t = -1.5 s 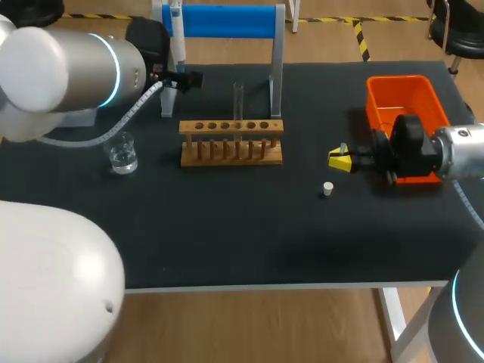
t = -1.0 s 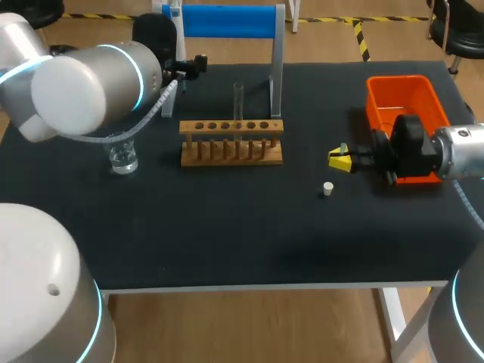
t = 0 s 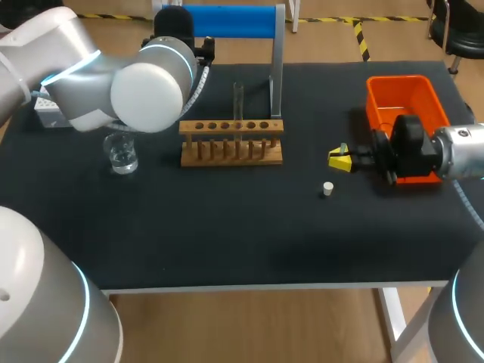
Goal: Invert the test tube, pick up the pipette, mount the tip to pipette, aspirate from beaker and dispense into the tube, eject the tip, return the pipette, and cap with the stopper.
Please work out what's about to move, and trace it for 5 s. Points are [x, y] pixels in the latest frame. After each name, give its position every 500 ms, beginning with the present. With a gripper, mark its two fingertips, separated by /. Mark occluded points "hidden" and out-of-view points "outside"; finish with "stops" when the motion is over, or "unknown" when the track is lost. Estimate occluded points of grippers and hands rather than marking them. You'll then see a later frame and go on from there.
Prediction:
white and blue pipette: [178, 43] [178, 43] [178, 43] [178, 43] [178, 43] [178, 43] [178, 43] [178, 42] [177, 36] [177, 23] [182, 18]
robot's left gripper: [166, 37]/[204, 39] [162, 34]/[199, 35] [160, 30]/[196, 31] [167, 27]/[190, 28] [168, 23]/[189, 24] [170, 21]/[188, 22] [169, 20]/[187, 21] [170, 21]/[184, 21] [172, 15]/[182, 16] outside outside

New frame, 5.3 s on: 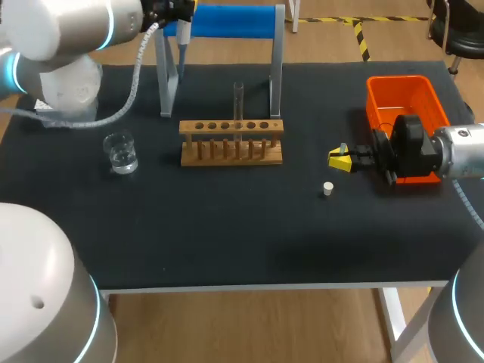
white and blue pipette: [185, 19] [180, 23] [187, 20] [200, 30] [215, 43] [235, 51] [244, 48] stops
robot's left gripper: outside/[194, 1] [183, 1]/[192, 5] outside/[199, 1] [207, 6]/[211, 11] [223, 20]/[226, 26] [242, 26]/[247, 33] [251, 21]/[256, 29] stops

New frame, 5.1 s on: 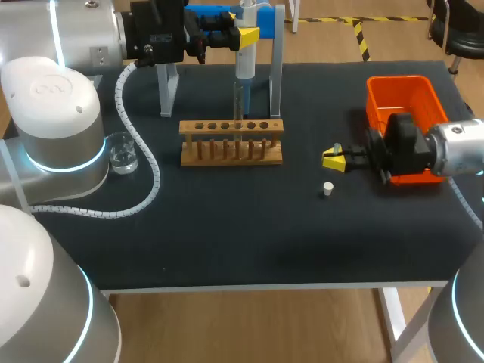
translucent blue pipette tip: [335, 155] [309, 146] [282, 137] [263, 134] [251, 134] [247, 133] [245, 131] stops
robot's right gripper: [321, 160]/[320, 158] [288, 150]/[288, 148] [264, 140]/[264, 138] [248, 139]/[248, 137] [237, 140]/[237, 138] [233, 139]/[233, 137] [231, 137]/[231, 135] [230, 135]/[230, 133] stops

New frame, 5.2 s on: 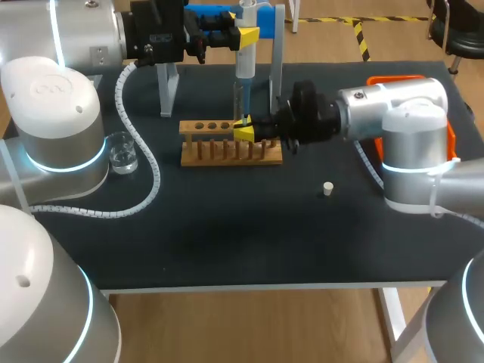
robot's right gripper: [231, 132]/[230, 130] [231, 133]/[231, 131] [231, 132]/[230, 130] [230, 132]/[230, 130] [230, 133]/[229, 131] [231, 132]/[231, 130] [231, 132]/[230, 130] [230, 128]/[230, 126] [231, 123]/[231, 121] [233, 130]/[230, 119] [245, 150]/[238, 120]

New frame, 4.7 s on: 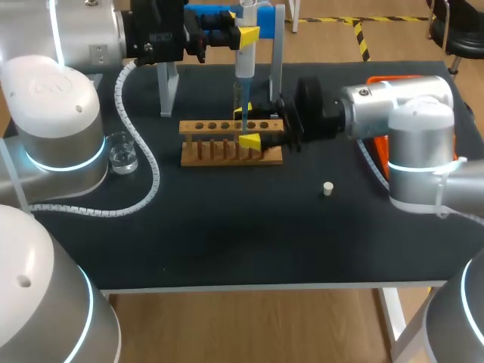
white and blue pipette: [246, 48] [246, 48] [246, 48] [246, 48] [246, 48] [223, 48] [185, 46] [147, 47] [119, 53] [108, 56] [101, 58]
translucent blue pipette tip: [244, 126] [244, 126] [244, 126] [244, 126] [244, 126] [224, 124] [190, 121] [156, 119] [133, 122] [124, 124] [118, 124]
robot's left gripper: [254, 22]/[258, 29] [254, 22]/[258, 29] [254, 22]/[258, 29] [253, 22]/[258, 29] [253, 22]/[258, 29] [241, 20]/[246, 27] [194, 20]/[199, 27] [149, 21]/[154, 27] [119, 28]/[125, 34] [107, 32]/[113, 37] [99, 33]/[105, 39]
robot's right gripper: [236, 138]/[231, 118] [255, 156]/[248, 126] [281, 165]/[276, 135] [288, 168]/[283, 137] stops

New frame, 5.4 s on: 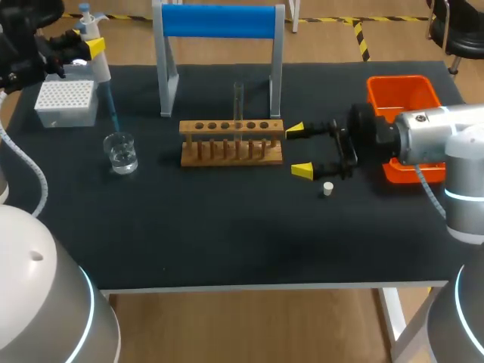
robot's right gripper: [288, 168]/[283, 137] [288, 168]/[283, 137] [288, 168]/[283, 137] [240, 177]/[240, 145] [190, 178]/[195, 146] [161, 176]/[173, 145] [155, 177]/[172, 147] [150, 178]/[170, 149] [148, 179]/[169, 151] stops

